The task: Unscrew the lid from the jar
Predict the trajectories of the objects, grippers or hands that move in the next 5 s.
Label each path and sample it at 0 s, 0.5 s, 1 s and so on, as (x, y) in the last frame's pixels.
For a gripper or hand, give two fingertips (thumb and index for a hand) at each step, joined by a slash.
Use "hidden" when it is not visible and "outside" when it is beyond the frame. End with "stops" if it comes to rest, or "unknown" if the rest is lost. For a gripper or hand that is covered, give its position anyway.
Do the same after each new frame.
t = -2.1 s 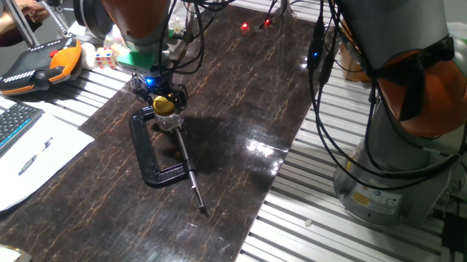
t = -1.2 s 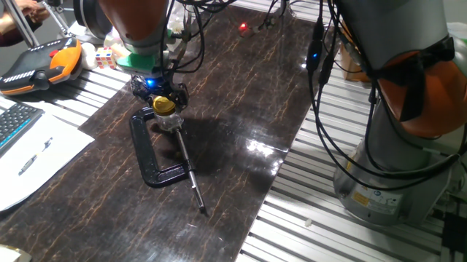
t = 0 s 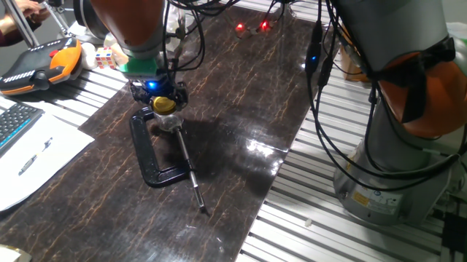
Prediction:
gripper: (153, 107)/(178, 108) (153, 107)/(179, 108) (153, 108)/(179, 107) (153, 109)/(179, 107) (154, 108)/(179, 107) (154, 107)/(179, 109) (155, 105)/(179, 110) (156, 104)/(178, 111) (155, 103)/(179, 111) (154, 101)/(180, 110) (154, 97)/(181, 105)

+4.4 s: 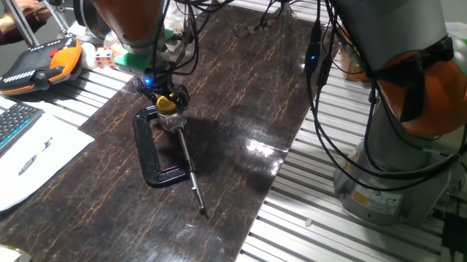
gold jar lid: (167, 104) (168, 104) (168, 103) (169, 103) (169, 103) (153, 102) stops
small clear glass jar: (171, 116) (171, 116) (171, 116) (171, 116) (171, 116) (157, 114) stops
black C-clamp: (164, 154) (164, 154) (164, 154) (164, 154) (164, 154) (158, 149) stops
human hand on the left: (15, 16)/(20, 20) outside outside (45, 76)/(64, 90) (136, 109)/(153, 117) (130, 105)/(144, 116) (135, 103)/(151, 118) (141, 101)/(158, 120) (144, 100)/(162, 122) (147, 97)/(160, 119) (155, 83)/(165, 107)
human hand on the right: (37, 10)/(42, 5) (41, 9)/(45, 4) (44, 7)/(48, 3) (47, 4)/(51, 1) outside outside outside outside outside outside outside
gripper: (154, 101)/(180, 110) (154, 100)/(180, 108) (156, 89)/(182, 97) (162, 70)/(186, 79) (170, 63)/(193, 72) (172, 60)/(196, 66) (174, 60)/(198, 64) (178, 60)/(202, 65) stops

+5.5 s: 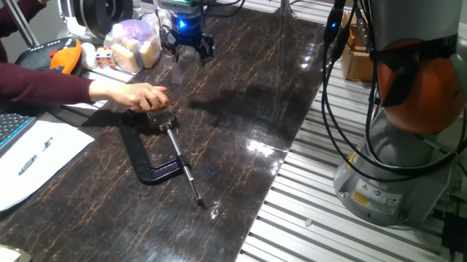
human hand on the left: (166, 90)/(168, 103) (165, 90)/(169, 104) (162, 90)/(169, 103) (162, 90)/(170, 102) (162, 90)/(171, 101) (152, 90)/(171, 89) (149, 92)/(167, 98) (89, 82)/(106, 88) (12, 28)/(15, 35) outside (6, 9)/(12, 15)
gripper: (176, 61)/(201, 66) (178, 60)/(202, 64) (180, 60)/(204, 65) (182, 61)/(206, 66) (181, 61)/(204, 66) (180, 60)/(204, 65) (178, 60)/(203, 65) (172, 62)/(197, 68) (161, 68)/(190, 75) (155, 77)/(184, 83) (148, 88)/(177, 94)

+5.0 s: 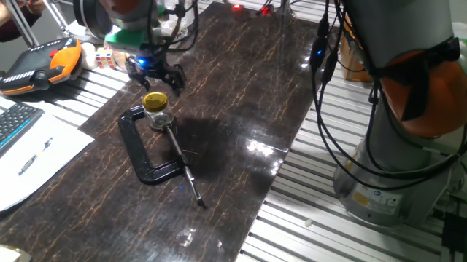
gripper: (148, 88)/(177, 94) (141, 93)/(170, 99) (139, 96)/(167, 103) (136, 97)/(164, 104) (138, 96)/(165, 103) (139, 96)/(166, 104) (139, 97)/(165, 105) (139, 98)/(165, 105) (140, 99)/(167, 106) stops

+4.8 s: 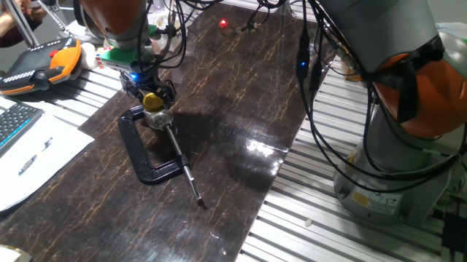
gold jar lid: (153, 101) (153, 101) (153, 101) (153, 101) (153, 101) (153, 100) (153, 100) (153, 99) (154, 99) (154, 98) (157, 93)
gripper: (141, 99)/(167, 106) (143, 101)/(166, 106) (142, 102)/(167, 105) (141, 104)/(167, 103) (140, 105)/(166, 102) (141, 106)/(166, 100) (141, 107)/(166, 98) (142, 108)/(165, 97) (143, 109)/(165, 95) (144, 108)/(164, 94) (143, 104)/(163, 90)

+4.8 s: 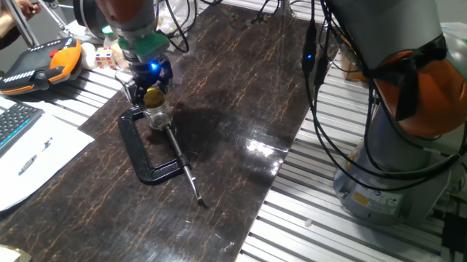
gold jar lid: (154, 97) (162, 86) (170, 76) (178, 73) (189, 77) (194, 81) (194, 86) (194, 90) stops
human hand on the right: (32, 10)/(39, 5) (33, 8)/(40, 3) (35, 5)/(41, 1) (39, 5)/(45, 1) (48, 8)/(54, 2) (51, 10)/(58, 4) (52, 12)/(59, 6) (52, 12)/(59, 7) (51, 9)/(58, 3) (50, 7)/(57, 1) outside
gripper: (143, 106)/(163, 92) (145, 97)/(165, 83) (157, 84)/(174, 70) (175, 82)/(191, 69) (185, 86)/(200, 73) (186, 93)/(201, 82) (185, 98)/(201, 87) (185, 98)/(200, 87) (183, 97)/(201, 84) (175, 87)/(193, 75) (170, 82)/(180, 75)

